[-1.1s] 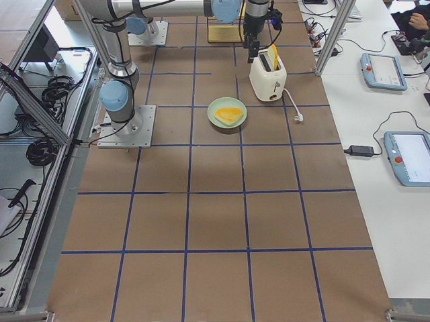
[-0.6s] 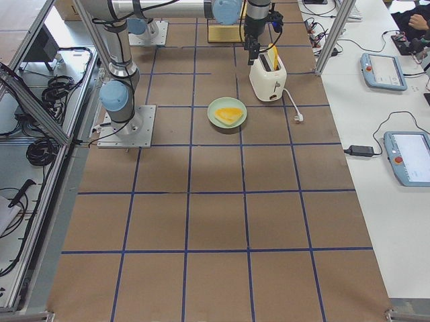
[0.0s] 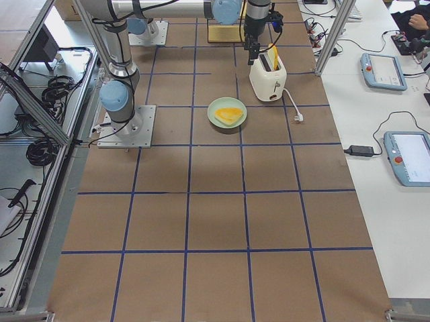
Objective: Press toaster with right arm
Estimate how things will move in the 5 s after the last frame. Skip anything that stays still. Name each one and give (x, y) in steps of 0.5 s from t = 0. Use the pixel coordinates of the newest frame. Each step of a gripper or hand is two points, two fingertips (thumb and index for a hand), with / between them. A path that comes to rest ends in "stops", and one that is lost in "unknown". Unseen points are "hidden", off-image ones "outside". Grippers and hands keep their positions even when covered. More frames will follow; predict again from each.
black robot gripper: (249, 64)/(252, 64) (249, 64)/(252, 64) (251, 64)/(253, 64) (252, 64)/(255, 64) (255, 65)/(258, 65) (262, 68)/(264, 68) (268, 71)/(271, 71) (274, 78)/(277, 78) (280, 85)/(283, 85) (281, 88)/(284, 88) (281, 91)/(283, 91)
human hand: (413, 17)/(410, 21) (413, 17)/(410, 21) (408, 13)/(405, 16) (403, 8)/(398, 10) (393, 4)/(389, 7) (377, 6)/(372, 6) (360, 7)/(355, 5) outside outside outside outside

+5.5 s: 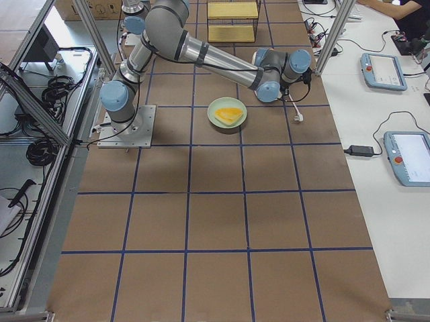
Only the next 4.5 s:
black robot gripper: (280, 93)/(283, 93) (280, 96)/(282, 96) (282, 94)/(285, 94) (286, 89)/(289, 89) (289, 78)/(292, 78) (279, 60)/(282, 60) (259, 49)/(261, 49) (240, 49)/(243, 49) (233, 51)/(236, 51) (233, 53)/(235, 53)

